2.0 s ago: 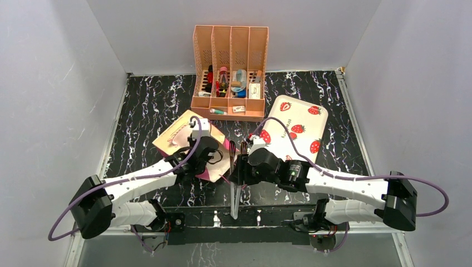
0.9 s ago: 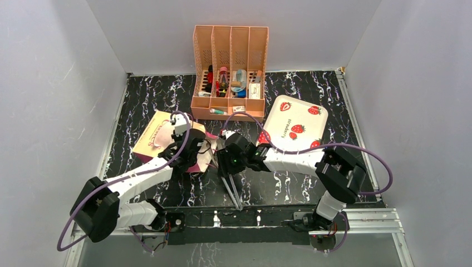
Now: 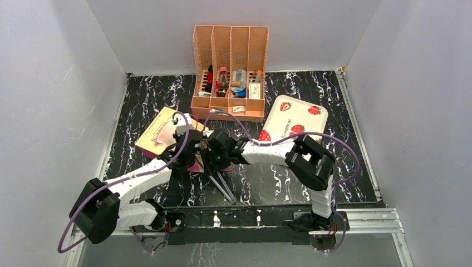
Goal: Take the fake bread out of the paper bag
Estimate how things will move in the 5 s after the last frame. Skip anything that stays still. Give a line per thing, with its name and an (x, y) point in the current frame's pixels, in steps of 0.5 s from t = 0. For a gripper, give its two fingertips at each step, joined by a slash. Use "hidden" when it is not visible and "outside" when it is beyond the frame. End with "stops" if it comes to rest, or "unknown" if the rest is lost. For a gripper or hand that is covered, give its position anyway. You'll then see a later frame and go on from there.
paper bag: (173, 140) (174, 142) (177, 143) (179, 144) (180, 145) stops
robot's right gripper: (205, 173)/(212, 169) (205, 173)/(219, 165) (216, 184)/(228, 174) (213, 188)/(224, 176) (209, 188)/(219, 177) (207, 181)/(216, 174) (210, 181)/(215, 177) (214, 179)/(219, 176) (213, 176)/(218, 174) (211, 167)/(214, 168) (209, 166)/(212, 168)

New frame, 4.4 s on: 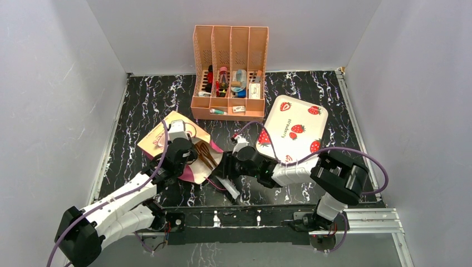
metal tongs: (218, 170) (218, 167) (218, 164) (217, 161) (216, 160) (214, 159) (211, 158) (208, 157) (205, 161) (207, 161) (218, 165)
robot's right gripper: (213, 172)/(217, 171) (208, 165)/(211, 166) (211, 164)/(213, 166) (212, 159)/(214, 161) (211, 158)/(213, 162) (207, 155)/(210, 159) (201, 153)/(203, 156) (201, 154)/(204, 157) (199, 154)/(202, 158) (197, 154)/(198, 155) (202, 156)/(203, 157)

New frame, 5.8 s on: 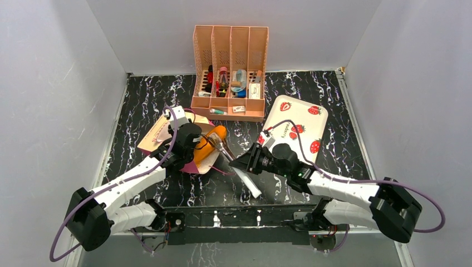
metal tongs: (236, 166) (247, 158) (260, 148) (279, 135) (299, 125) (298, 125) (298, 127) (299, 130) (299, 133) (300, 135) (300, 137)
smooth orange bread loaf: (209, 145) (222, 133) (243, 119) (273, 105) (299, 103) (298, 108) stops
robot's right gripper: (231, 163)/(233, 164) (242, 157)/(245, 158) (258, 143)/(261, 144) (278, 128)/(281, 131) (298, 122)/(299, 125) (298, 123)/(298, 127) (298, 122)/(298, 130) (297, 127)/(298, 135) (299, 127)/(300, 134) (300, 132)/(300, 139) (296, 135)/(297, 142)

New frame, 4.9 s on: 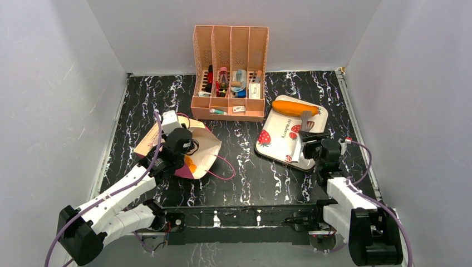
metal tongs: (301, 136) (295, 142) (276, 153) (259, 162) (243, 171) (231, 176) (225, 176) (222, 180) (220, 182) (215, 181) (212, 181)
robot's left gripper: (182, 138)/(188, 136) (183, 138)/(189, 136) (187, 139)/(195, 138) (190, 140)/(197, 139) (191, 142)/(198, 141) (192, 143)/(199, 142) stops
robot's right gripper: (300, 132)/(301, 139) (292, 138)/(294, 144) (270, 149)/(273, 153) (249, 161)/(253, 164) (233, 179)/(238, 180) (222, 176)/(227, 177) (220, 179)/(224, 182) (216, 181)/(220, 184) (212, 182)/(217, 186) (208, 181)/(212, 184) (206, 182)/(208, 184)

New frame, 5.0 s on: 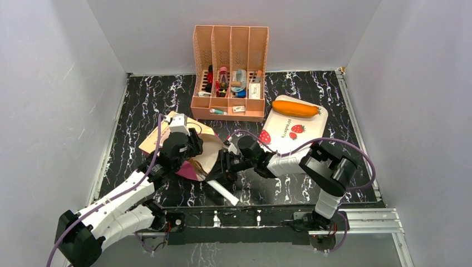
metal tongs: (212, 181) (212, 181) (228, 180) (243, 183) (255, 186) (265, 169) (272, 145) (277, 129) (273, 131) (269, 132) (266, 132)
twisted orange bread: (186, 154) (187, 154) (198, 153) (209, 153) (220, 153) (249, 128) (285, 107) (311, 100) (308, 109) (304, 117) (299, 118)
robot's left gripper: (195, 141)/(202, 140) (191, 141)/(198, 140) (183, 140)/(190, 137) (183, 136)/(190, 133) (181, 131)/(188, 128) (180, 131)/(187, 127) (181, 132)/(188, 129) (181, 133)/(188, 129) (179, 131)/(186, 128) stops
robot's right gripper: (206, 181)/(210, 185) (208, 182)/(210, 183) (226, 179)/(227, 180) (239, 182)/(240, 183) (252, 183)/(254, 184) (263, 162)/(265, 163) (271, 134)/(273, 137) (276, 129)/(277, 132) (273, 132)/(273, 135) (265, 131)/(265, 134) (262, 127)/(263, 133)

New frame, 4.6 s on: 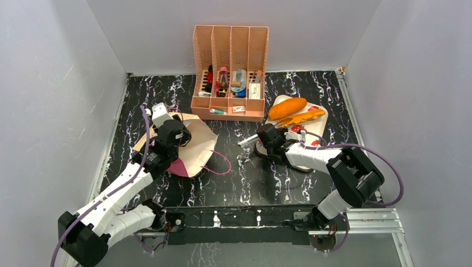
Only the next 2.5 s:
metal tongs: (267, 131) (265, 132) (263, 133) (260, 133) (256, 133) (253, 133)
robot's right gripper: (265, 131)/(266, 134) (262, 127)/(263, 133) (263, 130)/(264, 139) (262, 131)/(264, 140) (249, 140)/(253, 148) (241, 142)/(247, 150)

